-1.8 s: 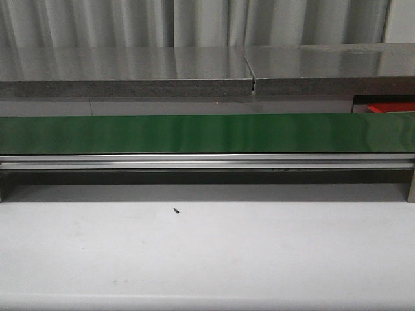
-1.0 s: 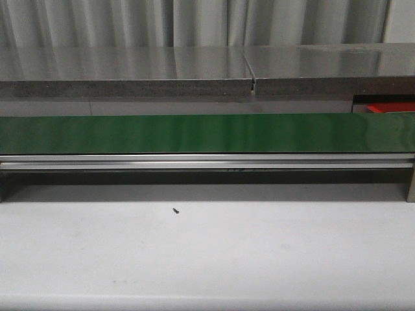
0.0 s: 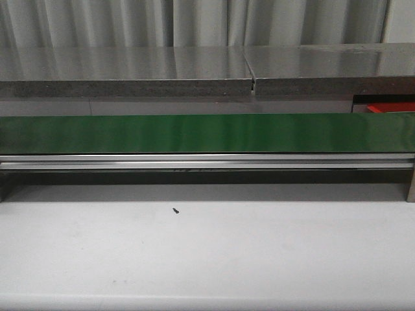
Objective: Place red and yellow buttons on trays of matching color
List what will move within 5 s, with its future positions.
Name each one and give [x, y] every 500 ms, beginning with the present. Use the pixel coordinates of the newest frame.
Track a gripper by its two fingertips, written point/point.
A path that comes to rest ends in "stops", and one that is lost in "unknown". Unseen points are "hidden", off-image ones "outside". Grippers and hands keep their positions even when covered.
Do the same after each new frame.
red push button: hidden hidden [21, 111] [46, 111] [70, 111] [95, 111] [120, 111] [145, 111] [172, 110] [196, 110] [220, 110]

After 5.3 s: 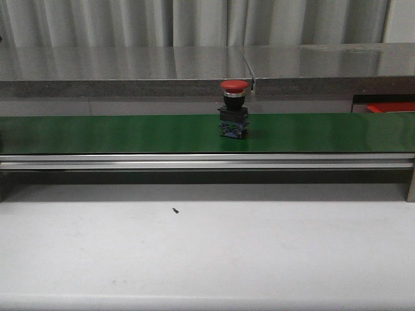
red push button: [234, 110] [263, 110] [289, 109] [316, 109] [342, 108] [369, 108] [395, 108] hidden hidden hidden hidden
yellow push button: hidden [5, 111] [29, 111] [53, 110] [78, 110] [102, 110] [126, 110] [153, 110] [179, 109] [203, 109] [226, 109]
robot's right gripper: outside outside outside outside outside outside [390, 92]/outside [410, 92]/outside outside outside outside

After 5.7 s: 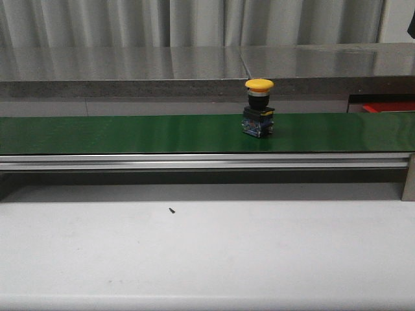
yellow push button: [258, 108] [286, 108] [314, 108] [340, 107] [378, 95] [411, 78] hidden hidden hidden hidden hidden
robot's right gripper: outside [402, 47]/outside [347, 77]/[375, 74] [330, 86]/[357, 81] [355, 108]/[373, 106] outside outside outside outside outside outside

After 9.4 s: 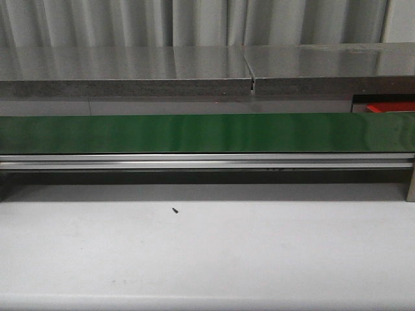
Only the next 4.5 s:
red push button: hidden [1, 118] [9, 114] [29, 112] [54, 112] [78, 111] [104, 111] [130, 111] [154, 111] [181, 111]

